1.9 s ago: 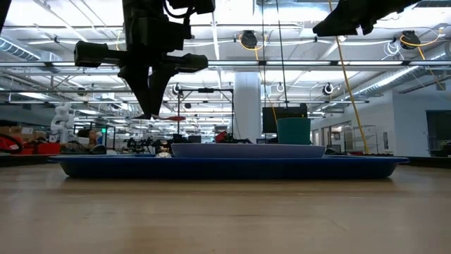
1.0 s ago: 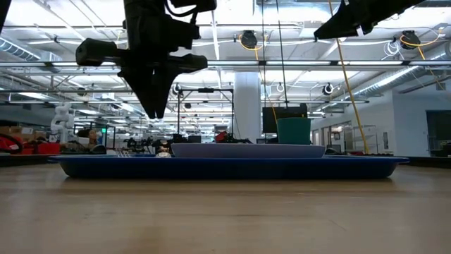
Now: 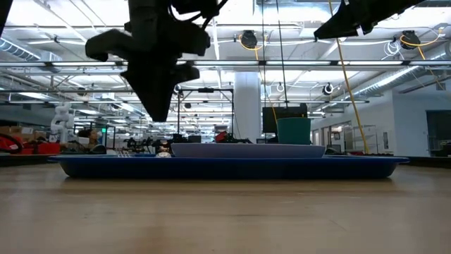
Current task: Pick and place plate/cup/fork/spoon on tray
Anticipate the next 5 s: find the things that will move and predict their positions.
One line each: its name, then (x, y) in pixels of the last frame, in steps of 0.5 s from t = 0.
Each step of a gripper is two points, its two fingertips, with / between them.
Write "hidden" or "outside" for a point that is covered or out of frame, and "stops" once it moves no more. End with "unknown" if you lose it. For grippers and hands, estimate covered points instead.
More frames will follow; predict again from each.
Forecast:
robot's left gripper: (163, 122)/(158, 121) (146, 139)/(145, 139) (153, 143)/(148, 143) (156, 153)/(150, 154) (155, 159)/(150, 160) (160, 157)/(149, 160) (159, 167)/(147, 170) (159, 167)/(147, 170) (158, 167)/(147, 170) (150, 169)/(149, 170) (150, 169)/(149, 170)

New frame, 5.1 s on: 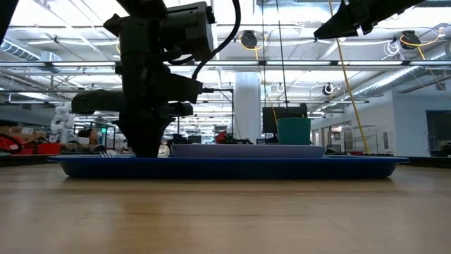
fork with orange handle: (151, 161) (150, 160) (147, 158) (169, 126) (197, 61) hidden (178, 24) (153, 43) (103, 76) (110, 116) (113, 138)
robot's left gripper: (150, 169)/(149, 170) (149, 165)/(147, 165) (143, 163)/(143, 163) (157, 132)/(156, 132) (176, 76)/(175, 76) outside outside (136, 70)/(136, 70) (103, 80)/(102, 80) (120, 113)/(119, 113) (118, 136)/(118, 136)

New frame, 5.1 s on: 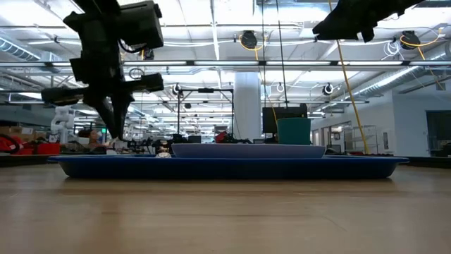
fork with orange handle: (113, 142) (124, 147) (125, 156) (128, 159) stops
robot's left gripper: (118, 140)/(118, 140) (124, 149)/(124, 149) (124, 160)/(124, 160) (128, 161)/(128, 161) (130, 161)/(128, 161) (137, 157)/(136, 157) (148, 136)/(147, 137) (186, 75)/(186, 76) (218, 26)/(218, 25) (216, 25)/(216, 25) (209, 56)/(211, 55)
robot's right gripper: (314, 32)/(318, 37) (314, 31)/(318, 35) (314, 31)/(318, 34) (314, 31)/(318, 35) (314, 32)/(318, 36) (315, 34)/(319, 38) (315, 34)/(319, 38) (309, 40)/(314, 45) (305, 17)/(309, 22) (297, 45)/(302, 47) (294, 48)/(298, 47)

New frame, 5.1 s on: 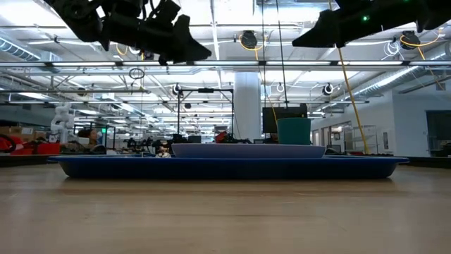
fork with orange handle: (130, 159) (130, 159) (130, 159) (130, 159) (130, 159) (130, 159) (130, 159) (130, 159) (130, 159) (126, 158) (110, 154)
blue tray: (228, 167) (228, 167) (228, 167) (228, 167) (228, 167) (228, 167) (228, 167) (228, 167) (228, 167) (226, 167) (218, 167)
robot's left gripper: (208, 56)/(211, 54) (202, 65)/(208, 61) (177, 92)/(185, 90) (169, 115)/(178, 114) (162, 137)/(170, 136) (144, 139)/(151, 139) (142, 141)/(147, 141) (137, 159)/(143, 160) (140, 158)/(146, 159) (140, 158)/(145, 159) (144, 157)/(144, 158)
robot's right gripper: (293, 44)/(298, 45) (292, 41)/(297, 42) (292, 46)/(297, 48) (292, 38)/(296, 41) (292, 39)/(296, 40) (292, 32)/(296, 32) stops

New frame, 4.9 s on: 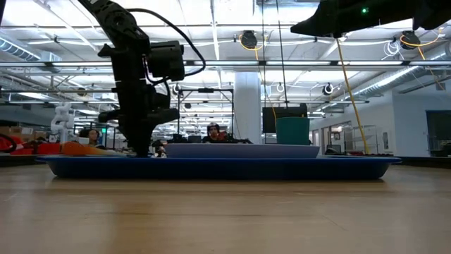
fork with orange handle: (109, 153) (115, 156) (121, 158) stops
robot's left gripper: (144, 157)/(145, 157) (143, 160)/(143, 160) (142, 160)/(142, 160) (135, 161)/(143, 161) (134, 161)/(144, 160) (134, 160)/(144, 160) (136, 148)/(145, 148) (134, 148)/(144, 148) (136, 149)/(146, 150) (135, 156)/(144, 157) (131, 154)/(140, 156)
robot's right gripper: (292, 30)/(296, 30) (292, 30)/(296, 30) (292, 33)/(296, 32) (294, 54)/(297, 51) stops

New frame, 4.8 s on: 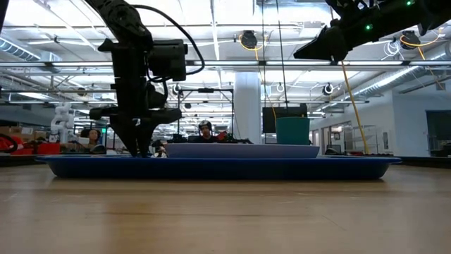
fork with orange handle: (124, 159) (123, 159) (124, 159) (128, 153) (139, 144) (144, 137) (129, 144) (117, 157) hidden hidden hidden
robot's left gripper: (136, 155)/(145, 156) (130, 155)/(134, 155) (132, 155)/(133, 155) (146, 147)/(147, 147) (159, 140)/(159, 140) (161, 132)/(161, 132) (140, 135)/(140, 135) (126, 150)/(128, 149) (118, 158)/(129, 152) (120, 157)/(131, 151) (114, 165)/(126, 160)

